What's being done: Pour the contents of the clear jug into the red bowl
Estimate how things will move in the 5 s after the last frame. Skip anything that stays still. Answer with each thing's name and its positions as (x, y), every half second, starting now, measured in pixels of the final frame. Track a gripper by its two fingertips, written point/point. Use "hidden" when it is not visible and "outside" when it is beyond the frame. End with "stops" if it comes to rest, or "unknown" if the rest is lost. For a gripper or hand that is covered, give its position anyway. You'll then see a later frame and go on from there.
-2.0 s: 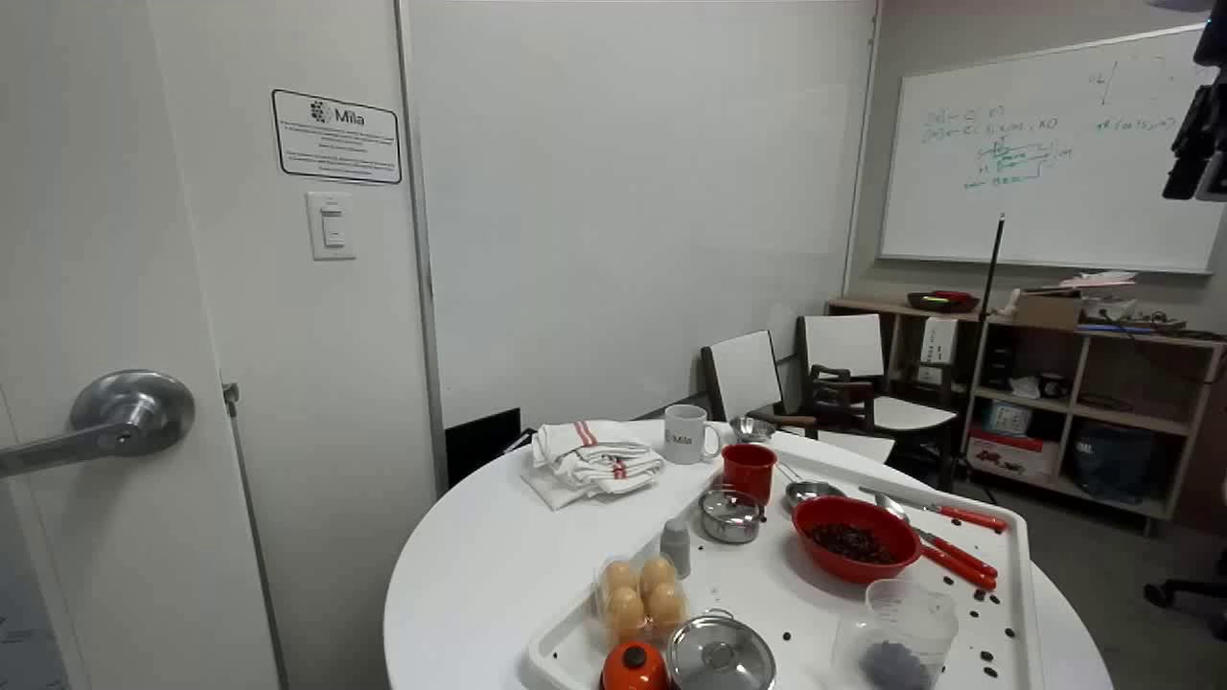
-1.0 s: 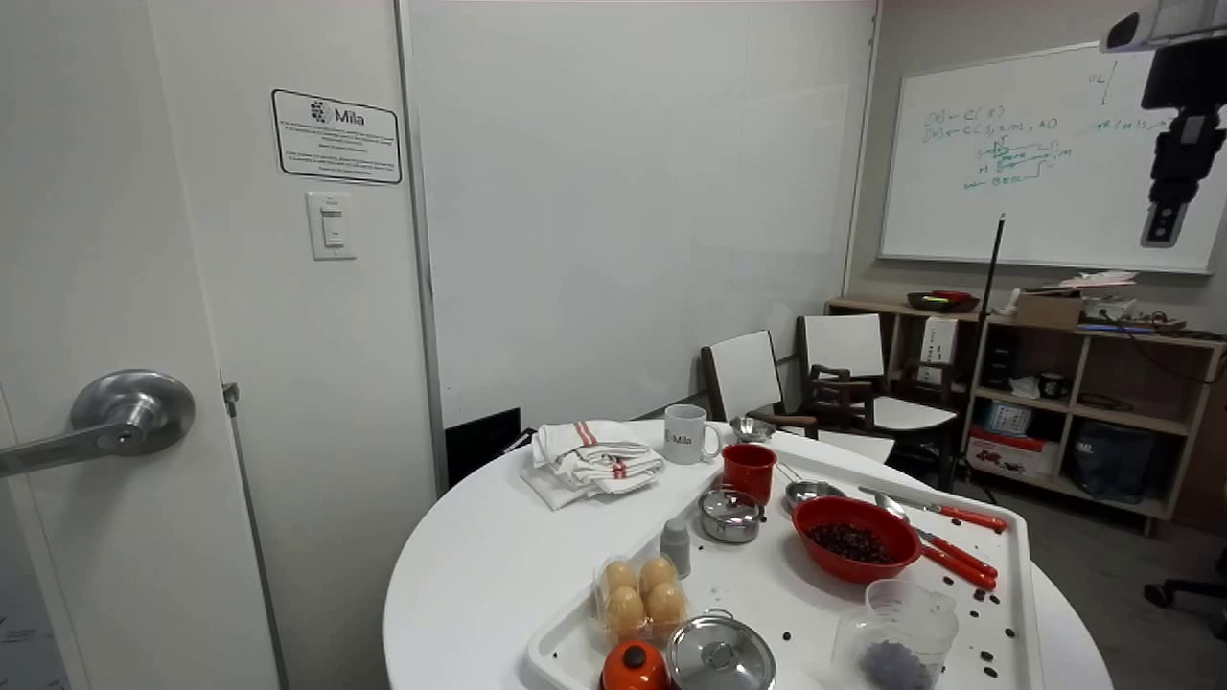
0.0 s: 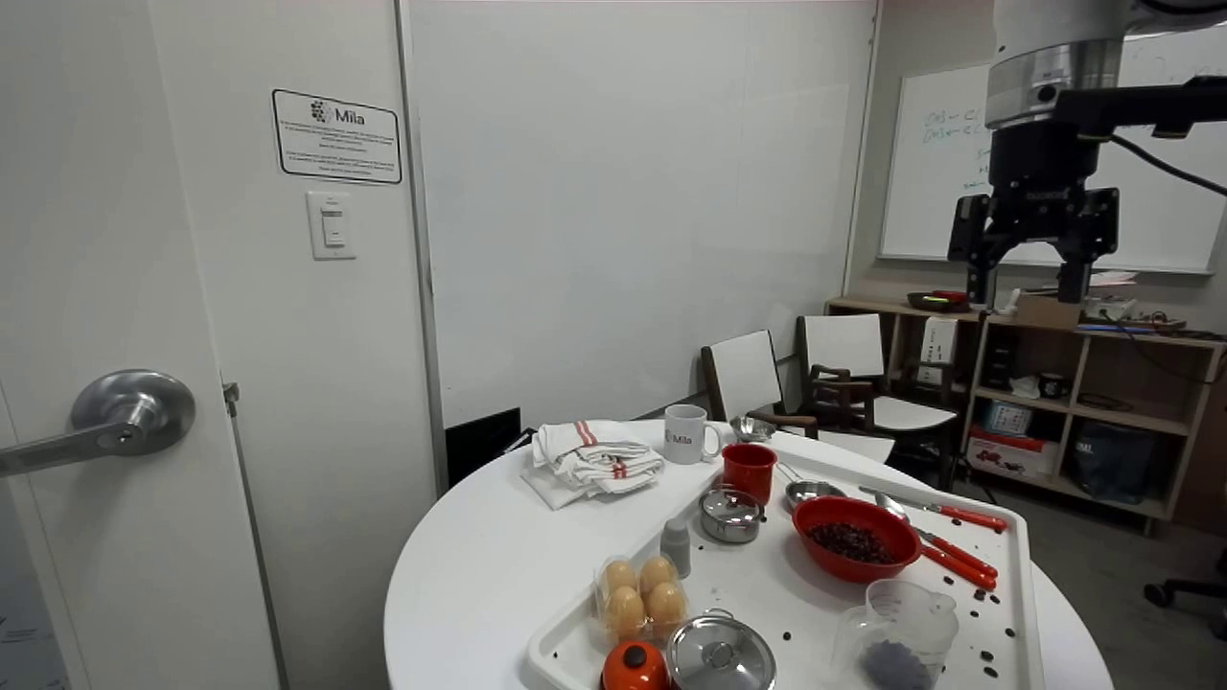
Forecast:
gripper: (1062, 302)/(980, 309) (1067, 327)/(969, 333) (1087, 397)/(965, 394) (1080, 457)/(959, 436) (1046, 510)/(950, 475) (1059, 567)/(953, 525) (1072, 581)/(960, 537) (951, 561)/(878, 507) (951, 666)/(870, 591) outside/(858, 618) (896, 688)/(824, 612)

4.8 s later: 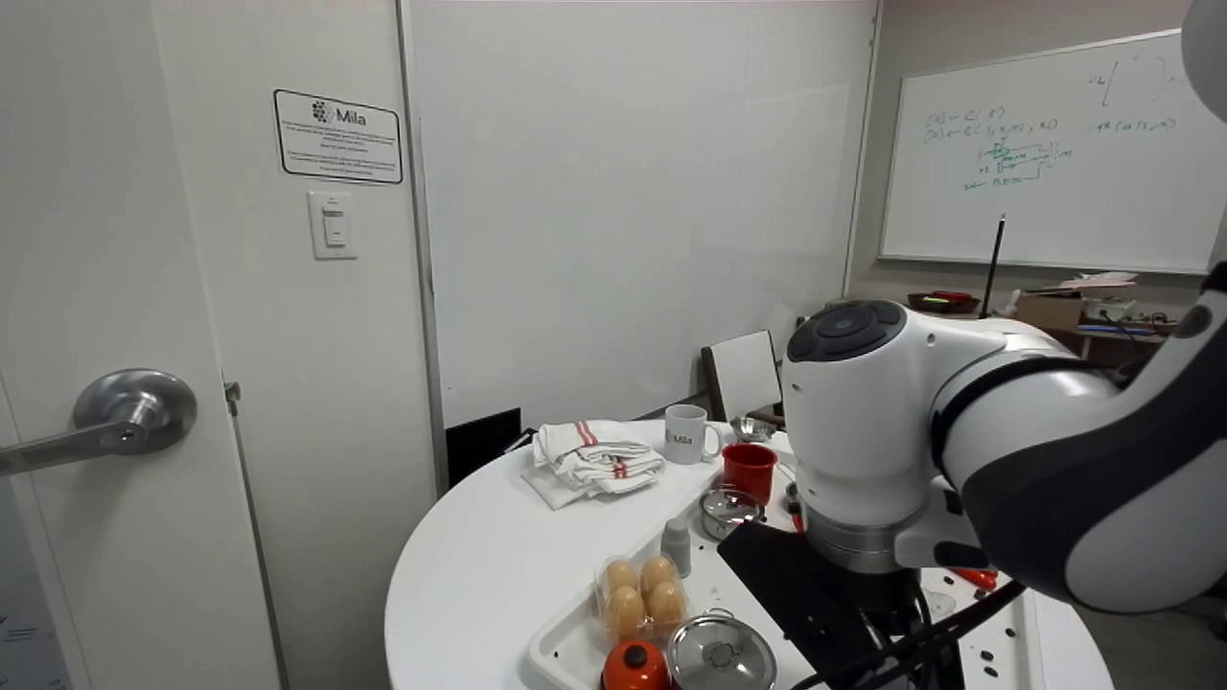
clear plastic jug: (897, 638) (897, 638) (897, 638) (897, 638) (897, 638) (897, 638) (897, 638) (897, 638) (905, 641) (921, 646) (933, 651)
gripper: outside/(838, 618) (859, 648)/(799, 579) (843, 626)/(791, 565) (842, 640)/(790, 580) (840, 643)/(790, 583) (855, 638)/(809, 580) (852, 646)/(809, 588) (852, 647)/(809, 588) (876, 681)/(827, 613) (910, 687)/(866, 625) (913, 688)/(883, 646)

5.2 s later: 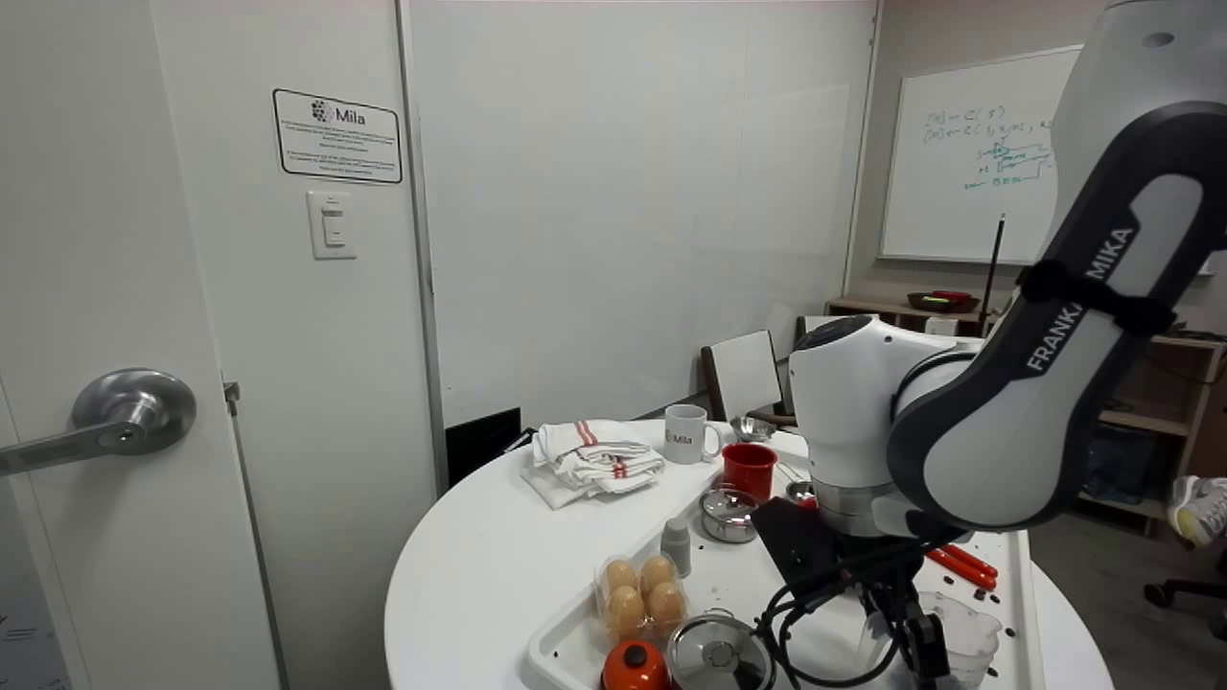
clear plastic jug: (938, 654) (946, 656) (955, 659) (958, 654) (933, 611) (907, 559) (886, 542) (879, 548) (872, 554) (869, 548) (864, 545)
gripper: outside/(881, 639) (934, 680)/(886, 620) (932, 669)/(914, 647) (919, 652)/(901, 634) (897, 606)/(878, 592) (874, 538)/(858, 529) (866, 533)/(846, 528) (863, 542)/(840, 539) (865, 545)/(841, 543) (867, 531)/(844, 529) (863, 521)/(841, 519)

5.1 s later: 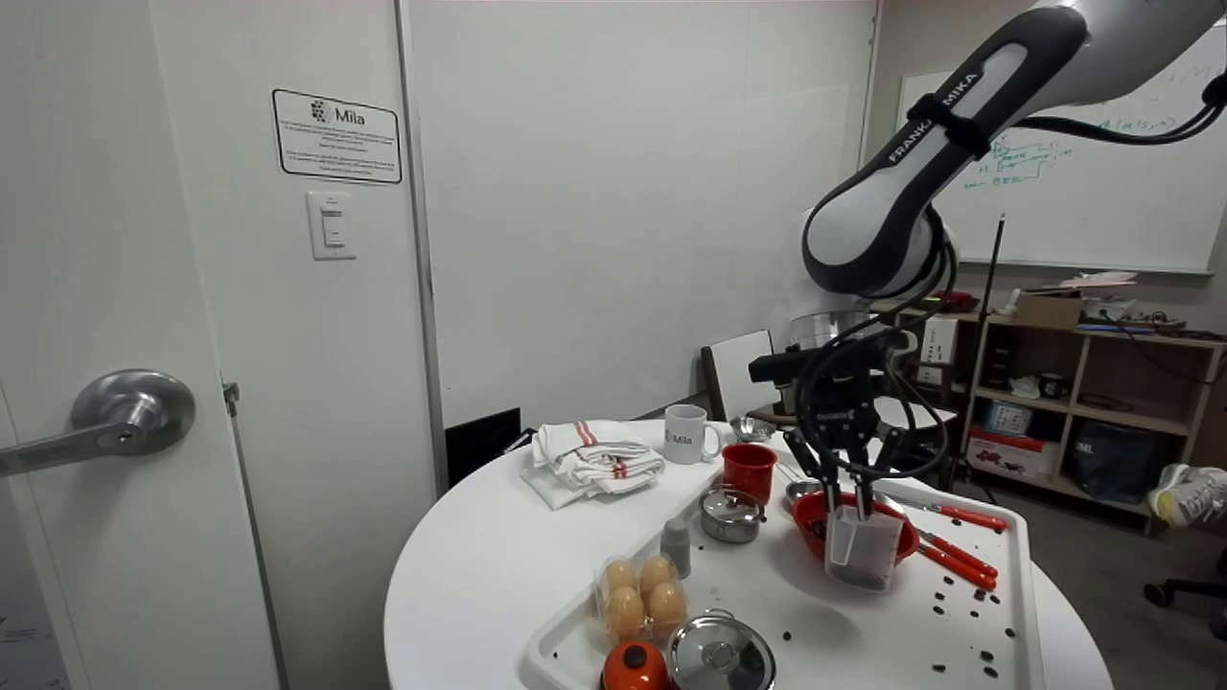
clear plastic jug: (863, 544) (854, 534) (830, 471) (831, 444) (844, 431) (854, 411) (856, 398) (866, 384) (883, 367) (874, 349) (866, 338)
gripper: (863, 520)/(840, 518) (856, 507)/(834, 505) (836, 440)/(814, 437) (843, 410)/(822, 407) (864, 392)/(841, 390) (878, 371)/(855, 370) (882, 353)/(859, 351) (883, 354)/(860, 353) (910, 324)/(885, 324) (903, 304)/(878, 306) (879, 298)/(856, 301)

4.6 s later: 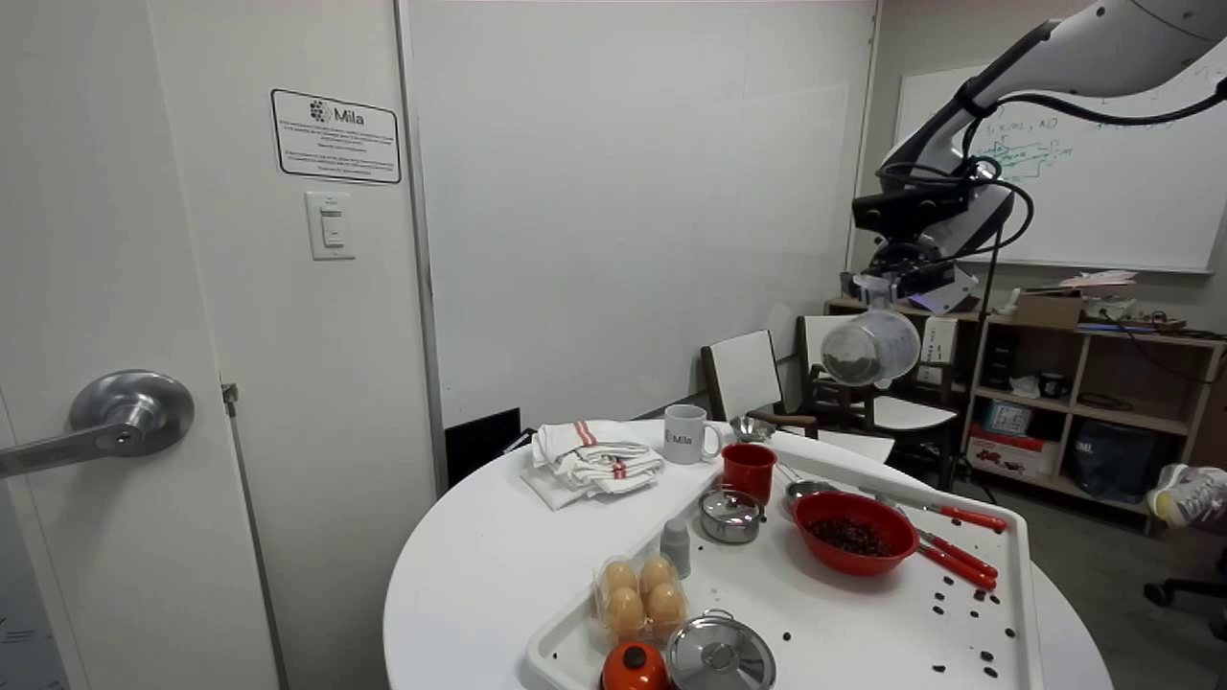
clear plastic jug: (870, 345) (865, 336) (865, 328) (869, 325) (868, 327) (852, 343) (819, 389) (804, 442) (781, 469) (767, 491) (799, 510)
gripper: (896, 302)/(872, 304) (879, 296)/(856, 300) (890, 291)/(868, 294) (890, 290)/(867, 293) (893, 288)/(870, 291) (878, 300)/(856, 303) (835, 349)/(815, 351) (821, 408)/(800, 408) (794, 433)/(775, 431) (772, 465)/(754, 458) (803, 482)/(782, 476)

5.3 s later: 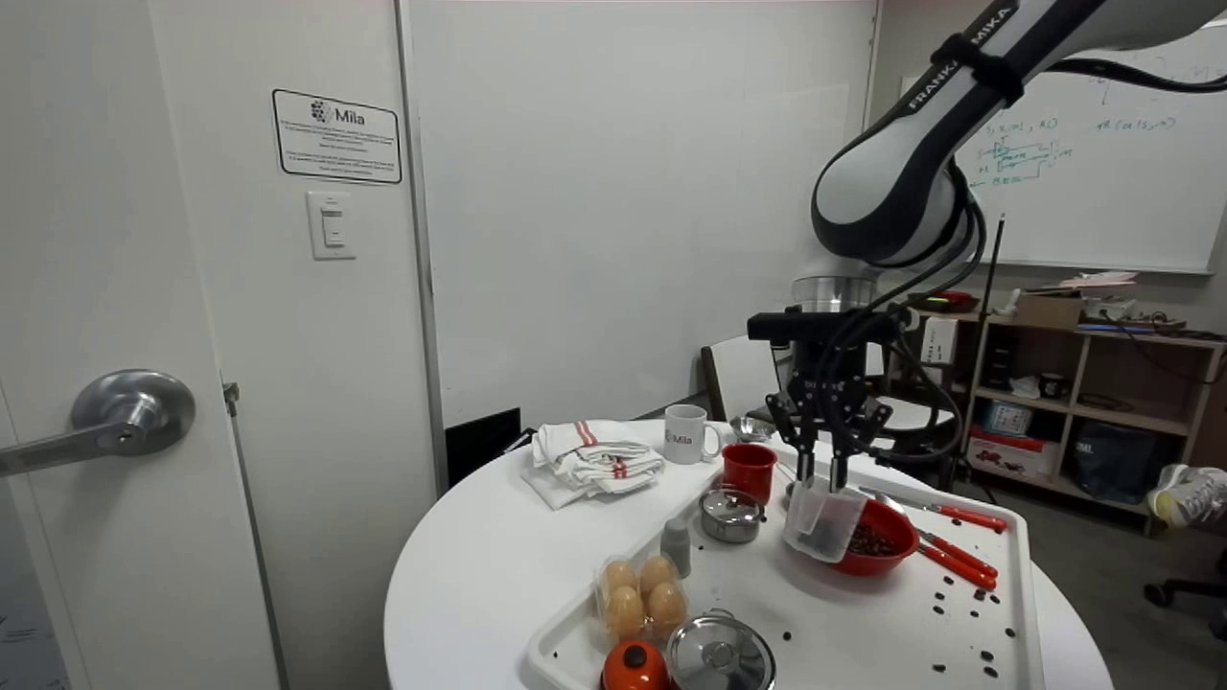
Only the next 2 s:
clear plastic jug: (822, 519) (861, 552) (890, 587) (909, 612) (928, 636)
gripper: (832, 492)/(808, 487) (872, 522)/(846, 519) (900, 574)/(872, 573) (926, 604)/(888, 602) (951, 590)/(863, 586)

